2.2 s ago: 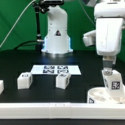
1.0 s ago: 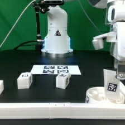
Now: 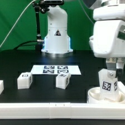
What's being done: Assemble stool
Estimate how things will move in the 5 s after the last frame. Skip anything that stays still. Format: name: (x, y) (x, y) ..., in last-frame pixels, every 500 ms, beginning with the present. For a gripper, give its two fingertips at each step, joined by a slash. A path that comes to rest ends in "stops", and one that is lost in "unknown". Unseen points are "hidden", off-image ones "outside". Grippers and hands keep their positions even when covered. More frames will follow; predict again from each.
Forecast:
white stool leg: (109, 85) (112, 85) (114, 85) (115, 85) (115, 85) (116, 86) (118, 86) (118, 86) stops
gripper: (113, 77)/(118, 76) (112, 77)/(122, 77) (111, 77)/(124, 77) (109, 78)/(123, 77) (107, 77)/(121, 78) (107, 77)/(118, 78) (110, 77)/(118, 78) (112, 77)/(118, 78) (109, 76)/(123, 78) (110, 74)/outside (109, 74)/outside

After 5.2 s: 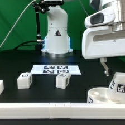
white stool leg: (118, 87) (118, 87) (118, 87) (118, 87) (118, 87) (118, 87) (118, 87) (117, 87) (116, 88) stops
gripper: (112, 75)/outside (114, 75)/outside (116, 76)/outside (120, 76)/(124, 73) (122, 78)/(117, 74) (119, 83)/(114, 78) (118, 82)/(114, 79) (114, 81)/(114, 79) (111, 80)/(117, 79) (110, 80)/(120, 80) (109, 80)/(122, 80)

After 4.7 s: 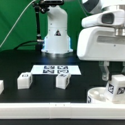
white stool leg: (116, 89) (117, 88) (114, 87) (113, 86) (112, 85) (111, 85) (110, 86) stops
gripper: (109, 79)/(121, 79) (109, 80)/(123, 80) (108, 80)/(122, 80) (111, 80)/(121, 79) (116, 78)/(120, 78) (118, 79)/(118, 79) (115, 74)/(120, 73) (111, 74)/outside (104, 75)/outside (97, 77)/(122, 75) (98, 78)/(124, 76)

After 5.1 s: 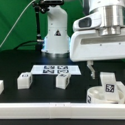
white stool leg: (110, 87) (110, 87) (112, 86) (112, 87) (112, 87) (112, 87) (112, 87) (112, 87) (110, 87) (111, 87) (112, 87)
gripper: (99, 78)/(124, 76) (99, 77)/(124, 75) (104, 77)/outside (103, 78)/(124, 74) (106, 80)/(119, 74) (106, 82)/(109, 76) (115, 80)/(117, 74) (113, 81)/(115, 76) (111, 80)/(115, 77) (107, 79)/(117, 78) (106, 78)/(120, 79)

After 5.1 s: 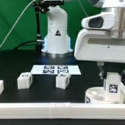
white stool leg: (112, 87) (113, 88) (116, 88) (117, 88) (118, 88) (120, 87) stops
gripper: (106, 78)/(120, 79) (107, 78)/(120, 80) (111, 78)/(121, 80) (114, 77)/(122, 80) (118, 78)/(118, 80) (123, 77)/(120, 80) (124, 77)/(119, 80) outside/(118, 81) (106, 70)/(108, 73) (105, 70)/(108, 73) (86, 72)/(97, 75)

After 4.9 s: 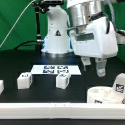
gripper: (89, 72)/(99, 75) (84, 72)/(98, 75) (76, 73)/(101, 75) (72, 74)/(98, 75) (50, 78)/(73, 78) (48, 78)/(71, 78) (41, 81)/(62, 82) (43, 79)/(63, 80) (46, 76)/(65, 77) (45, 75)/(64, 76) (48, 76)/(67, 79)

